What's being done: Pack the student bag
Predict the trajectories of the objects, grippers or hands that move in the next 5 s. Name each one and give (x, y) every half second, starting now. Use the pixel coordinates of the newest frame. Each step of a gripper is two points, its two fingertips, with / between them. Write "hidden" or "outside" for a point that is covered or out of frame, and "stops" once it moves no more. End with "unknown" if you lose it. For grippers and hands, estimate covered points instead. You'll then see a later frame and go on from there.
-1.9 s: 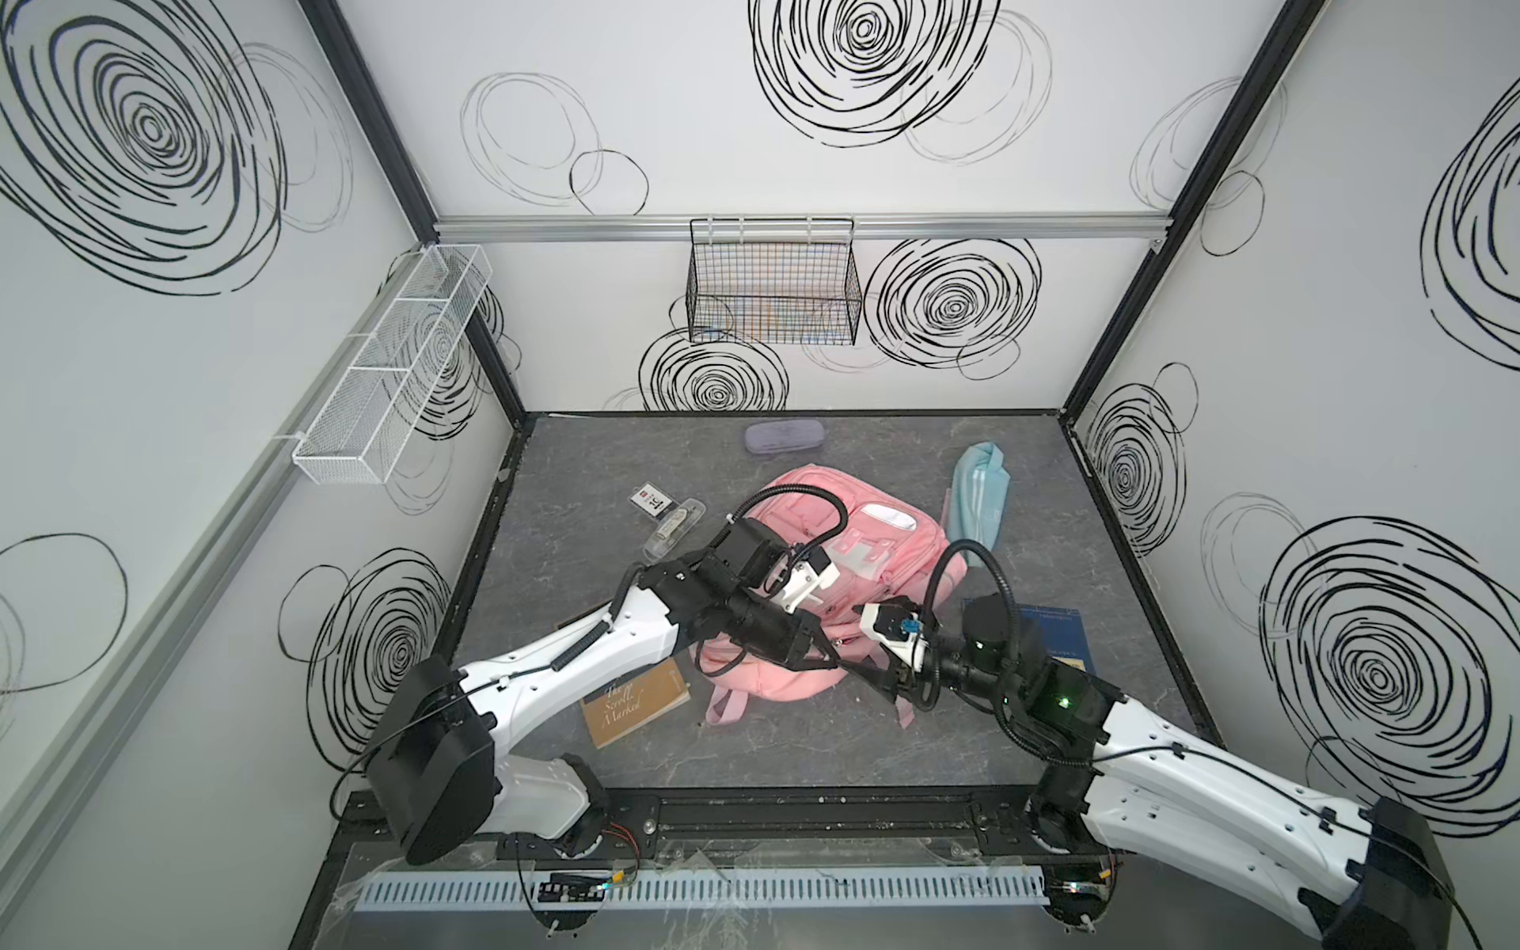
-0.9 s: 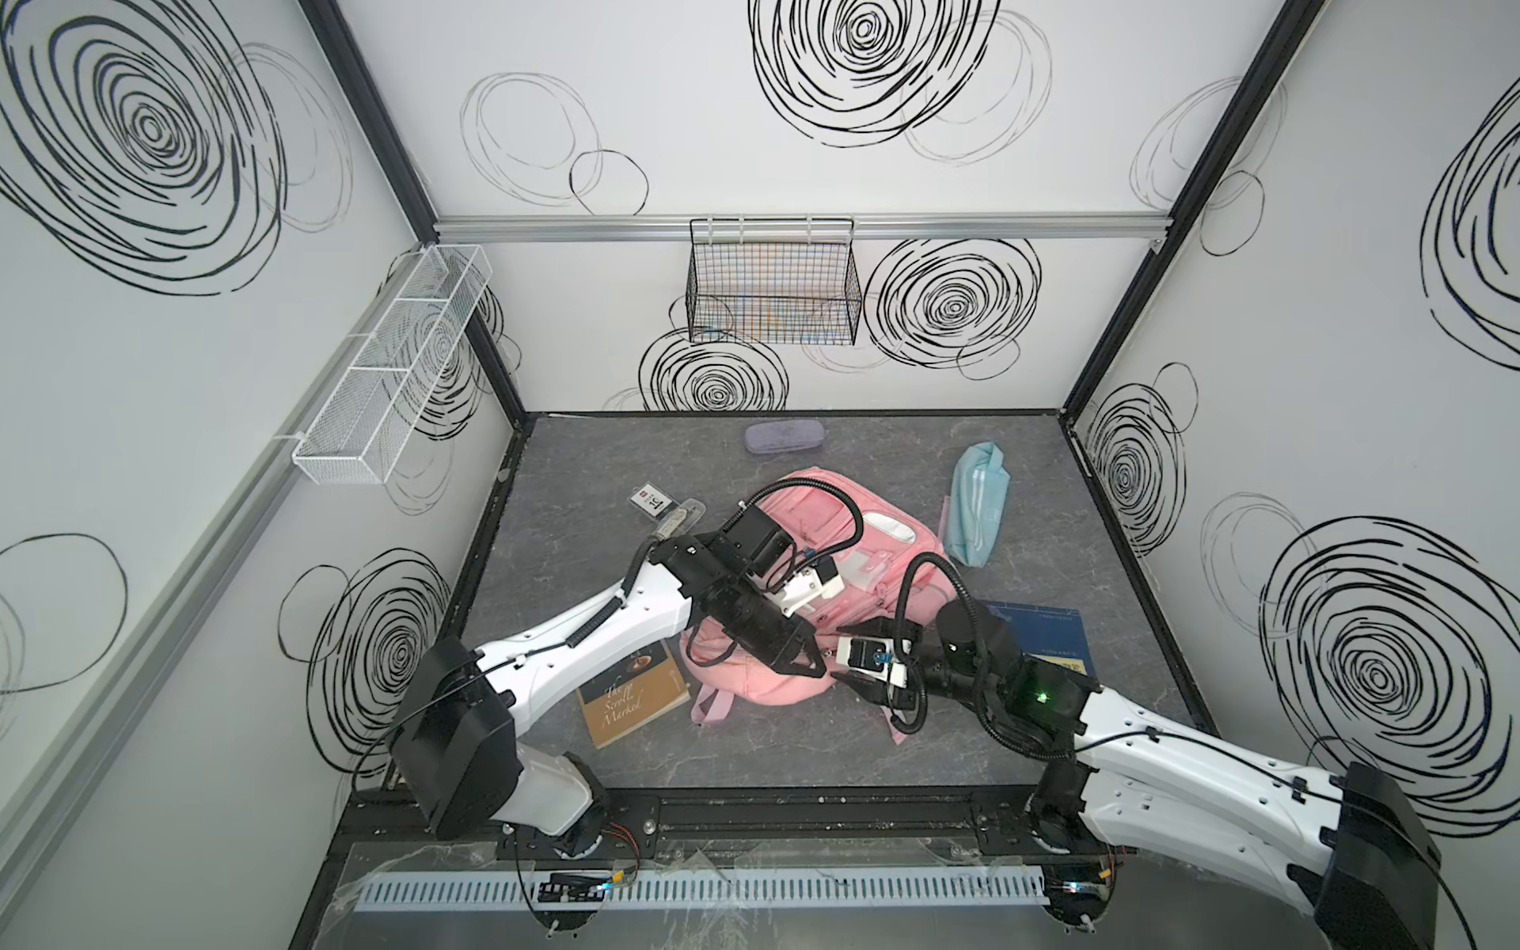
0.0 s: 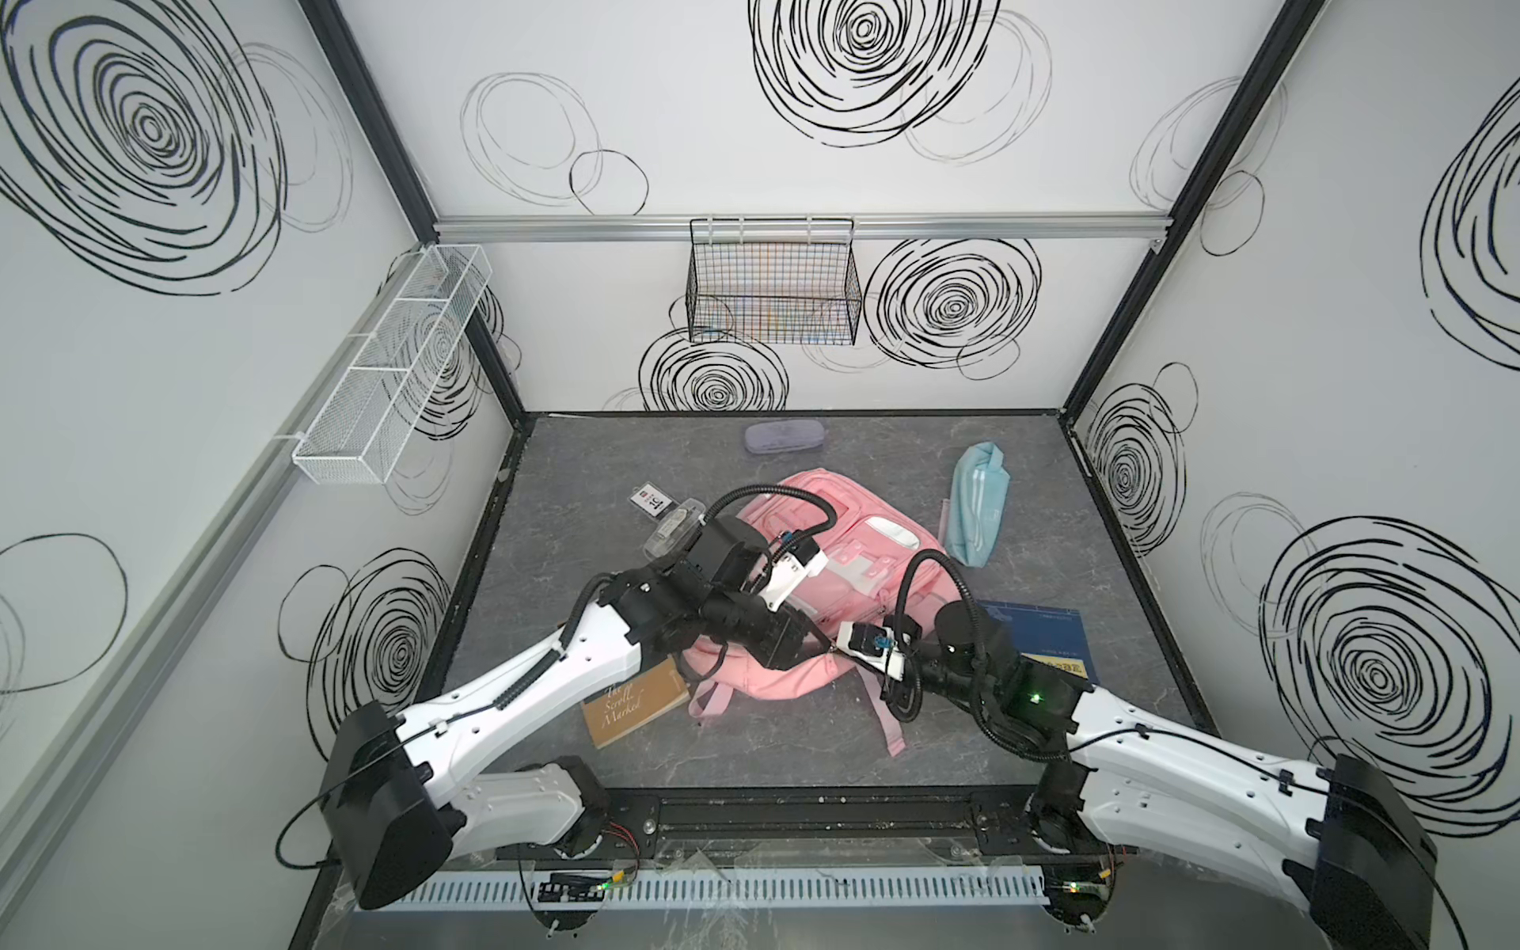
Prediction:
pink backpack: (815, 584) (819, 574) (824, 563) (836, 566) (848, 570) (855, 579) (862, 572) (878, 572) stops
robot's left gripper: (811, 633)/(829, 649) (825, 659)/(845, 678) (823, 642)/(849, 658) (832, 639)/(843, 645) (830, 643)/(831, 644) (810, 645)/(812, 646) (693, 578)/(693, 578) (751, 593)/(769, 599) (824, 616)/(851, 640) (840, 598)/(864, 648) (854, 599)/(865, 637)
robot's right gripper: (830, 650)/(831, 649) (829, 639)/(829, 638) (830, 636)/(831, 636) (836, 641)/(836, 641) (839, 640)/(839, 639) (839, 640)/(839, 640) (864, 623)/(864, 623) (864, 628)/(864, 627) (856, 639)/(856, 638) stops

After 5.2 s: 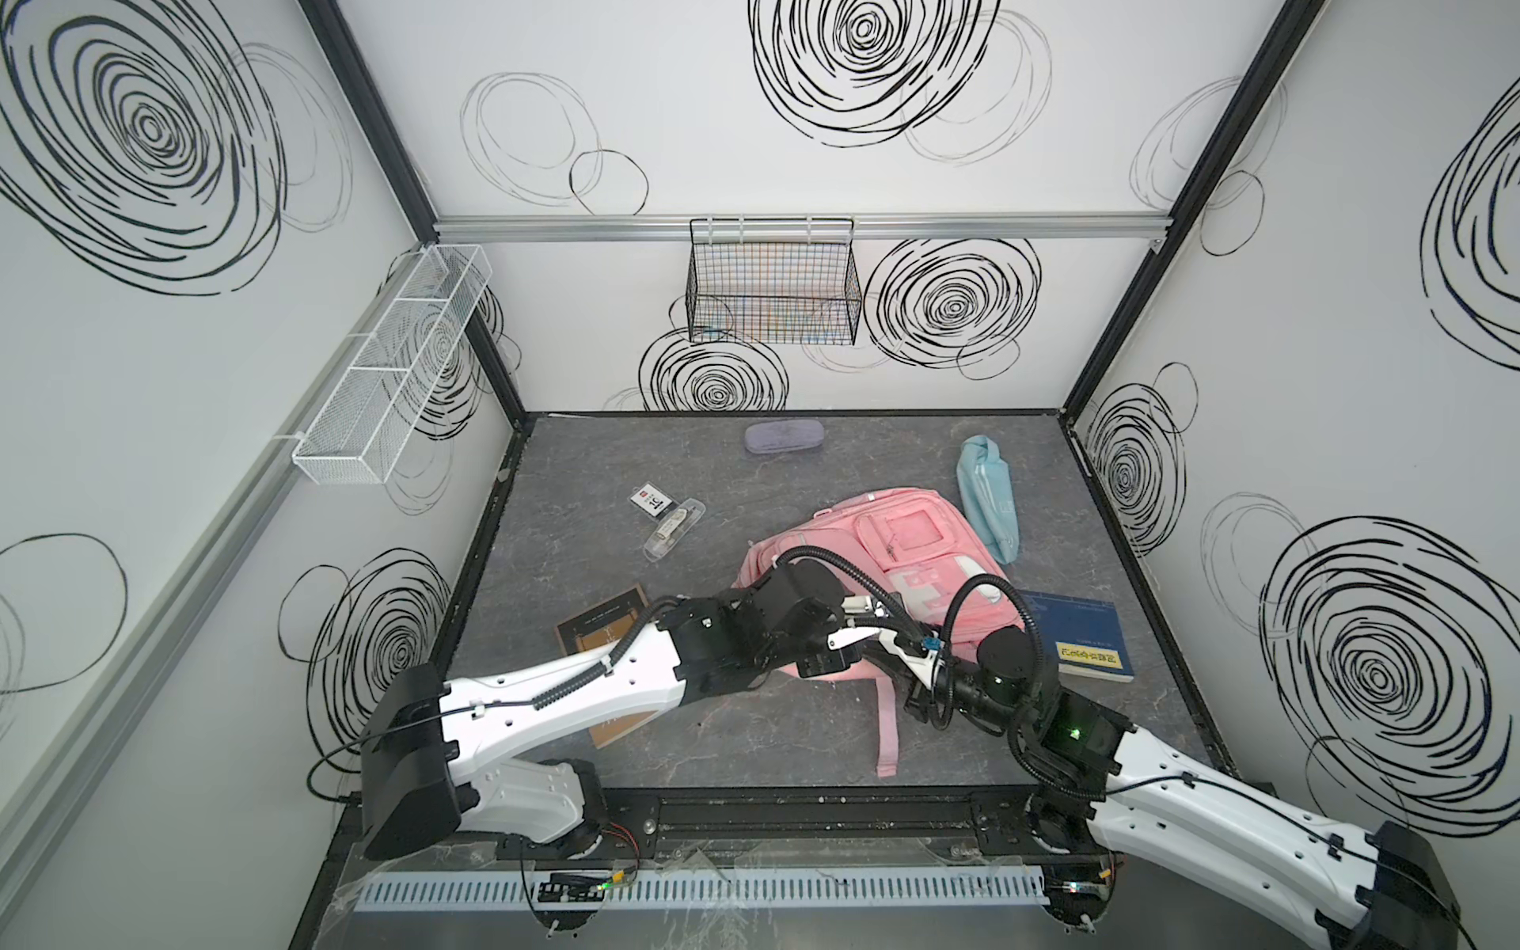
pink backpack: (874, 582) (872, 580) (872, 579) (872, 579) (874, 579) (880, 579) (879, 578) (892, 573) (906, 578) stops
robot's left gripper: (856, 600)/(866, 638) (834, 627)/(844, 673) (823, 628)/(847, 670) (831, 637)/(844, 656) (836, 636)/(839, 640) (841, 651)/(843, 653) (820, 647)/(821, 648) (724, 606)/(724, 606) (816, 609)/(836, 625) (845, 608)/(868, 624) (853, 618)/(865, 625)
robot's right gripper: (855, 653)/(855, 652) (859, 645)/(860, 645) (859, 644)/(860, 643) (859, 645)/(860, 644) (860, 643)/(861, 642) (862, 644)/(862, 643) (862, 640)/(862, 639) (884, 620)/(884, 619) (873, 631)/(874, 631) (869, 642)/(869, 641) (869, 645)/(869, 644)

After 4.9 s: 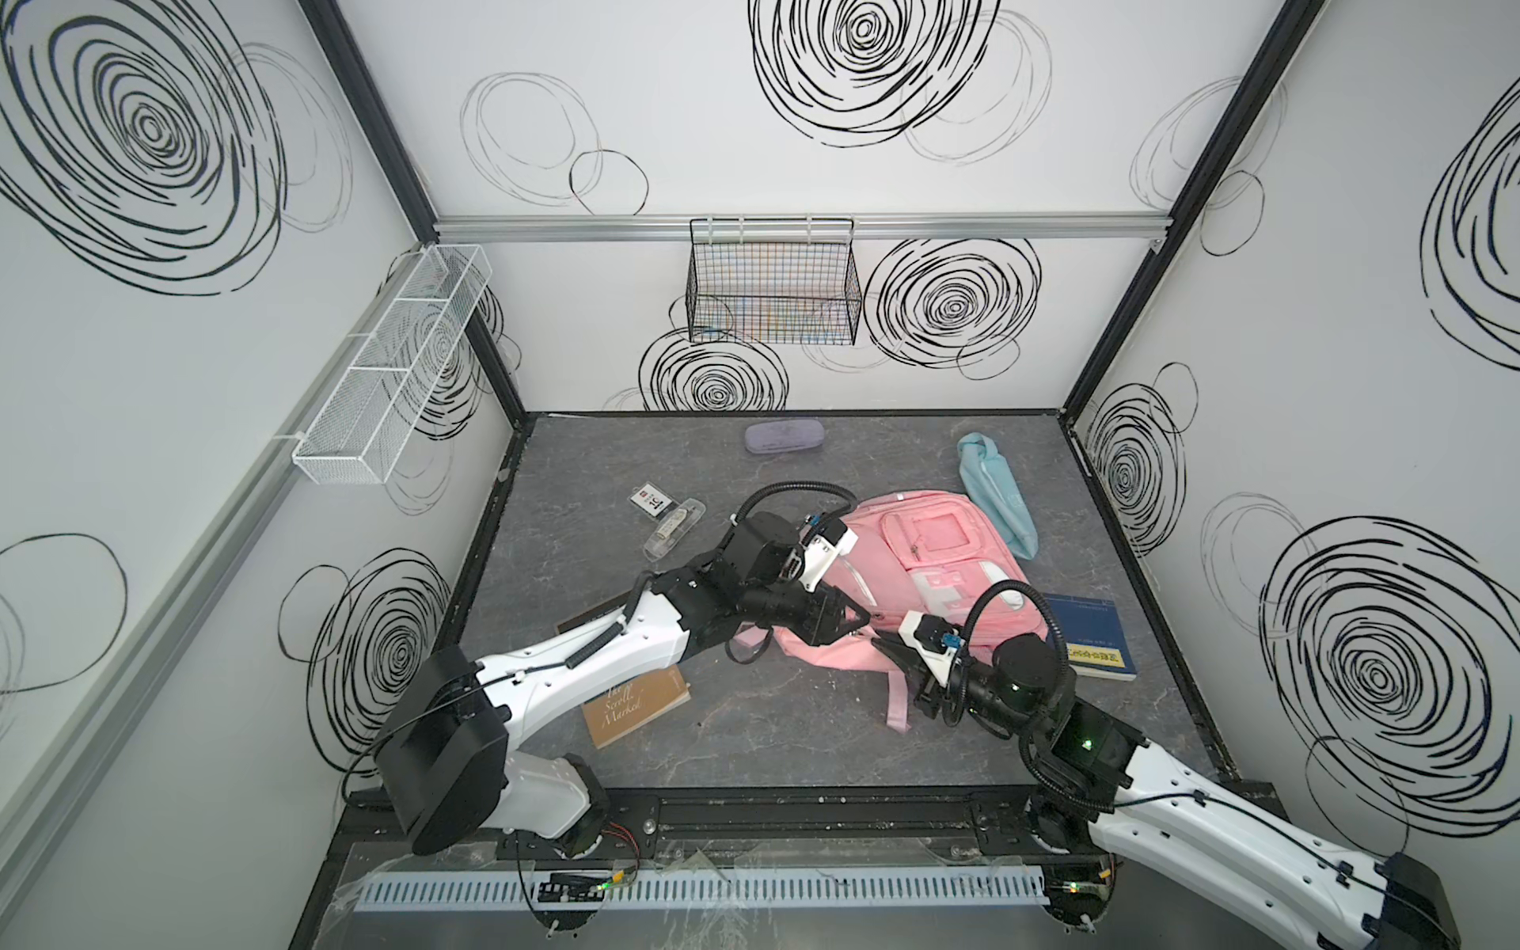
pink backpack: (910, 582) (908, 585) (888, 592) (880, 596) (861, 599) (858, 600) (872, 599) stops
robot's left gripper: (856, 613)/(870, 622) (859, 625)/(861, 626) (836, 610)/(838, 611) (824, 611)/(826, 612) (809, 610)/(812, 611) (796, 592)/(799, 593) (747, 545)/(749, 546) (714, 484)/(756, 504) (785, 551)/(795, 617) (820, 601)/(814, 655) (812, 638)/(812, 639)
robot's right gripper: (869, 644)/(869, 643) (869, 645)/(870, 645) (844, 653)/(862, 608) (828, 657)/(836, 623) (804, 642)/(804, 641) (810, 635)/(811, 634) (834, 639)/(835, 638) (824, 633)/(825, 632) (831, 647)/(831, 646) (838, 660)/(838, 659) (846, 654)/(846, 653)

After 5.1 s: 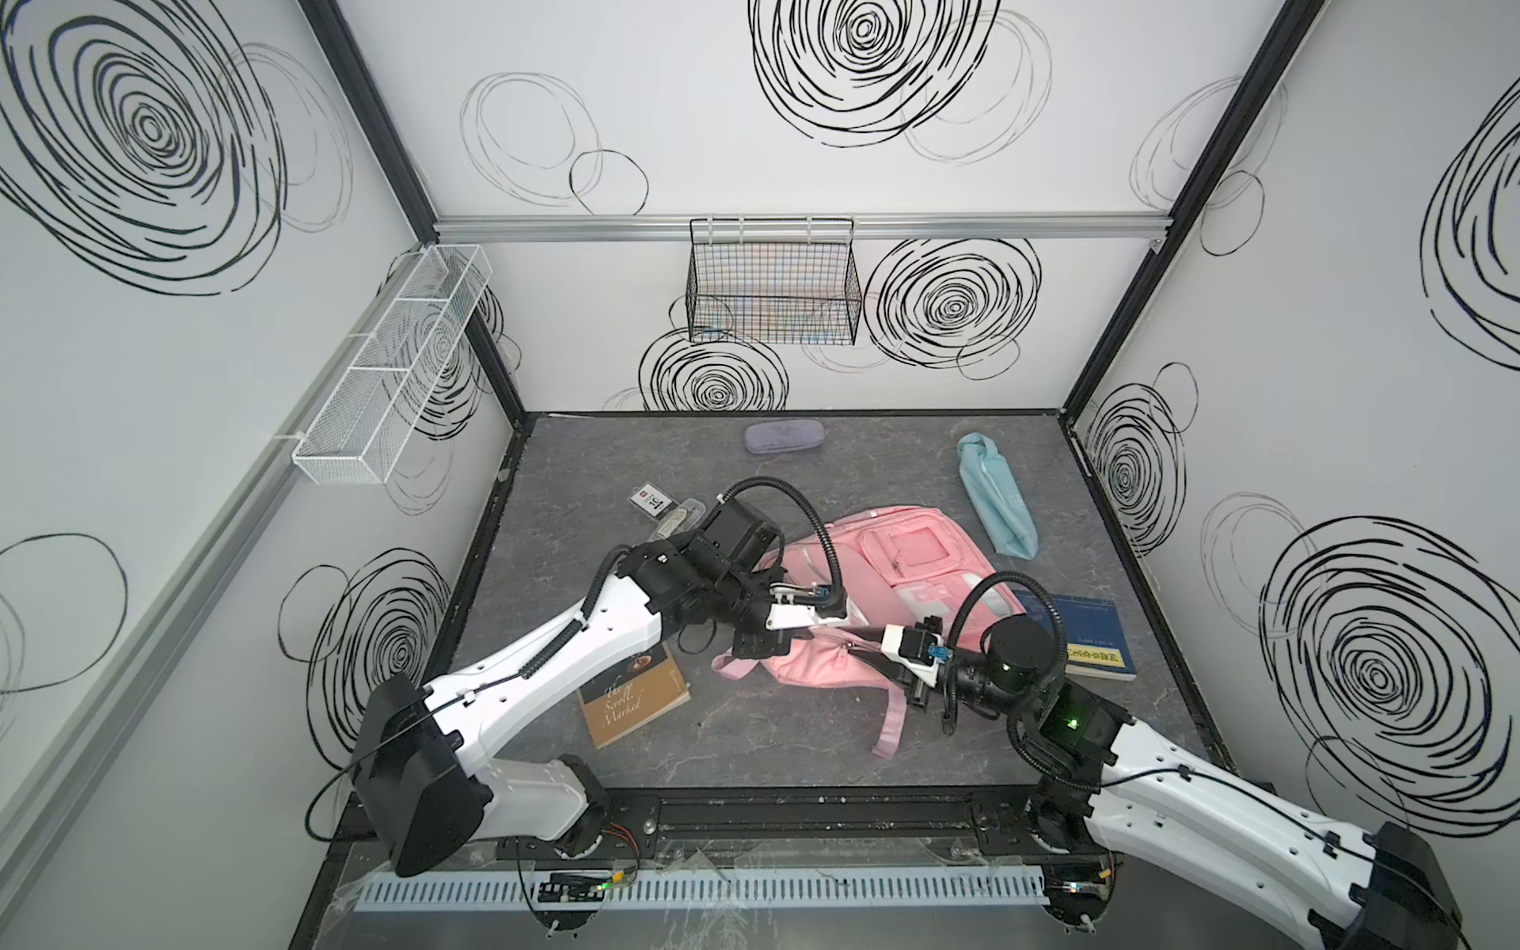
pink backpack: (884, 598) (876, 551) (812, 580) (800, 591) (798, 591) (798, 591) (796, 591) (793, 589) (790, 589) (790, 586) (804, 577)
robot's left gripper: (813, 635)/(813, 636) (832, 592)/(833, 593) (855, 625)/(856, 625) (855, 630)/(856, 631) (858, 628)/(859, 628) (858, 627)/(859, 628) (854, 625)/(855, 626) (847, 624)/(848, 624) (837, 620)/(838, 620) (814, 625)/(814, 626) (793, 628)/(794, 629)
robot's right gripper: (847, 653)/(850, 638) (860, 596)/(878, 576) (859, 602)/(878, 594) (855, 611)/(872, 604) (866, 603)/(871, 602) (870, 603)/(872, 602) (869, 601)/(871, 600) (869, 601)/(870, 600) (866, 599)/(867, 598) (879, 595)/(880, 595) (888, 590)/(889, 589)

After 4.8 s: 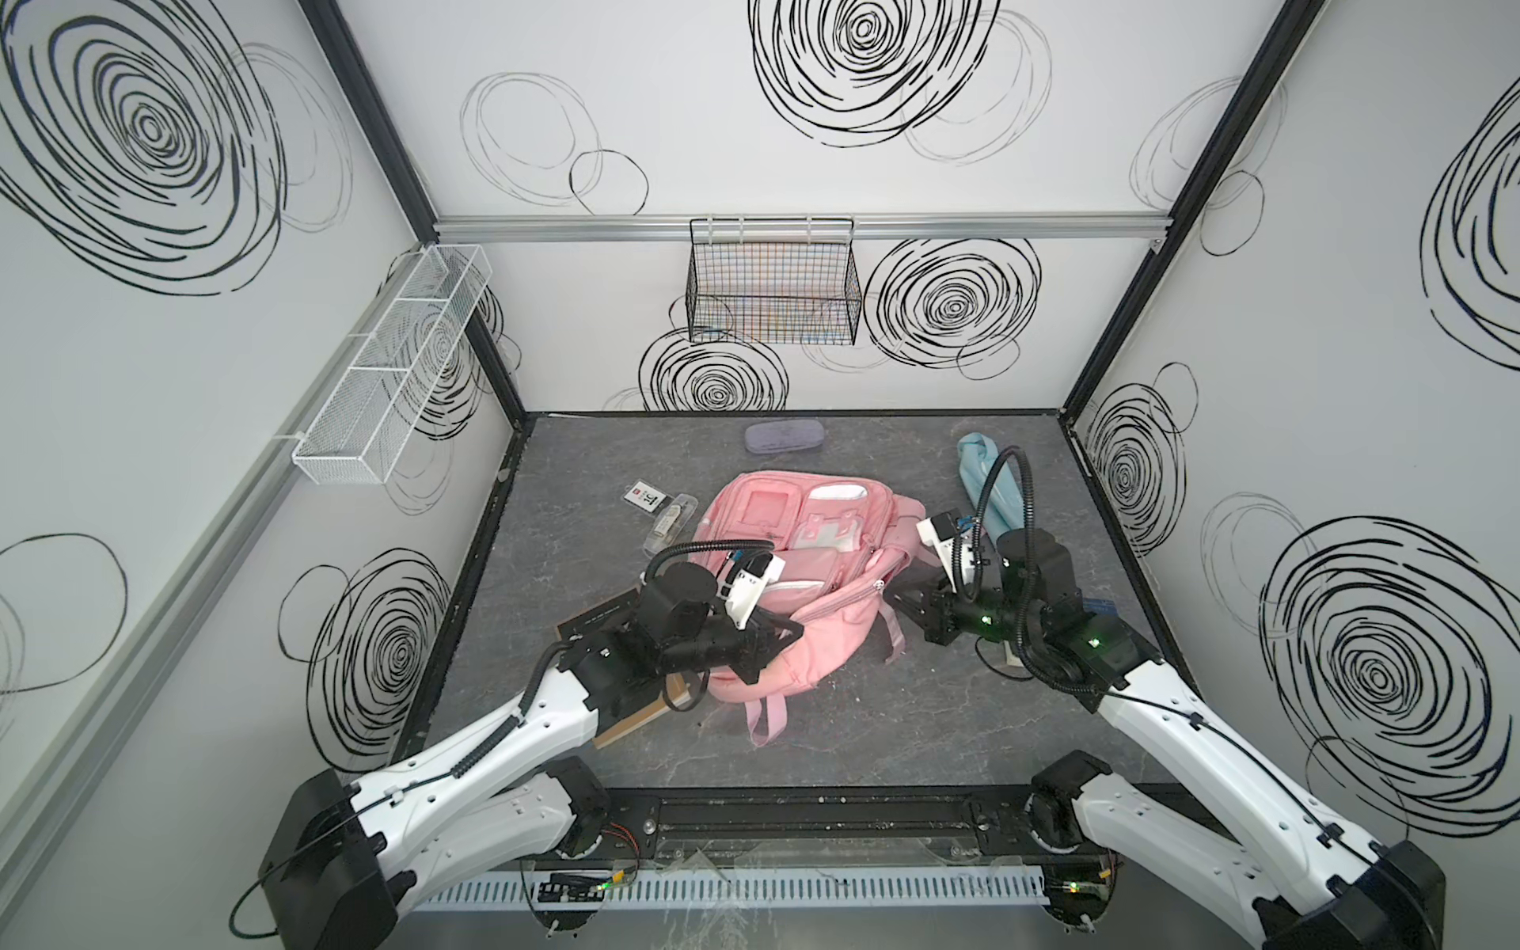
robot's left gripper: (798, 628)/(799, 628) (776, 613)/(799, 631) (844, 613)/(867, 647) (856, 636)/(879, 671) (885, 642)/(905, 680) (887, 638)/(905, 677) (883, 631)/(901, 669) (884, 630)/(900, 668) stops
robot's right gripper: (886, 591)/(886, 591) (894, 585)/(895, 585) (880, 612)/(888, 614) (917, 605)/(930, 611) (923, 605)/(936, 613) (921, 608)/(936, 617) (918, 612)/(934, 622) (904, 616)/(920, 626) (891, 617)/(907, 629) stops

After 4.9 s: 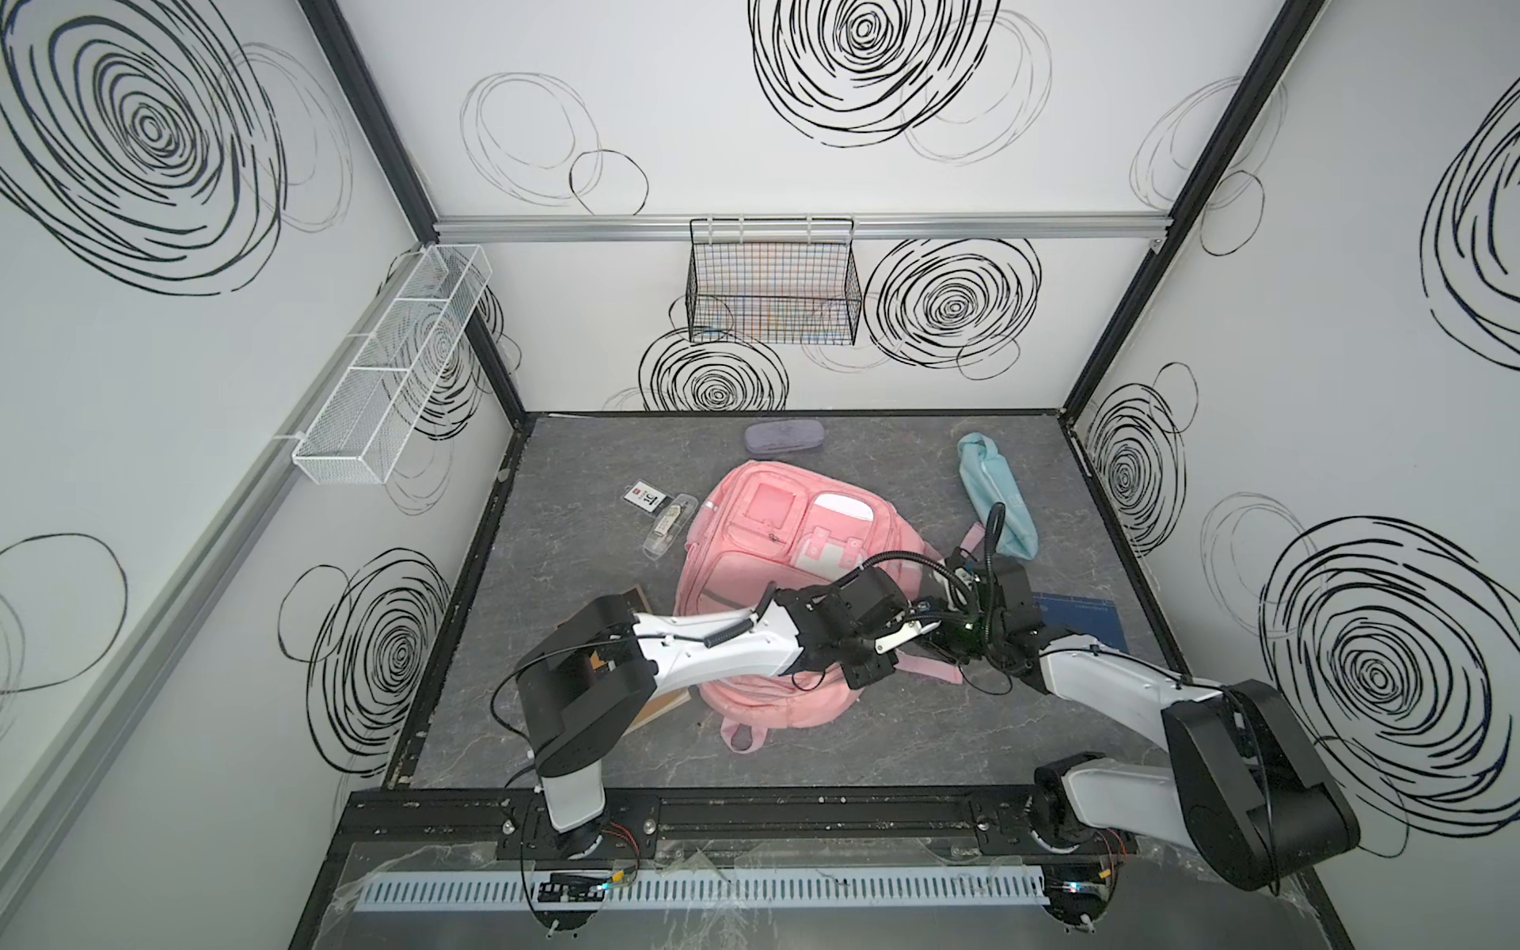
pink backpack: (796, 587) (796, 587) (796, 587) (802, 589) (805, 589) (808, 589) (811, 589) (814, 588) (820, 585) (827, 581) (834, 577)
robot's left gripper: (882, 640)/(891, 660) (888, 650)/(898, 674) (883, 691)/(897, 713) (878, 672)/(901, 701) (881, 661)/(910, 686) (882, 664)/(908, 681) (886, 662)/(908, 673) (887, 661)/(894, 664) (888, 663)/(889, 664) (857, 681)/(859, 682) (813, 698)/(814, 699)
robot's right gripper: (883, 621)/(899, 632) (882, 620)/(897, 630) (876, 624)/(883, 631) (882, 627)/(882, 627) (883, 627)/(883, 627) (884, 628)/(884, 628) (883, 627)/(883, 627) (885, 630)/(885, 630) (887, 629)/(887, 630) (911, 603)/(911, 603) (907, 577)/(926, 594)

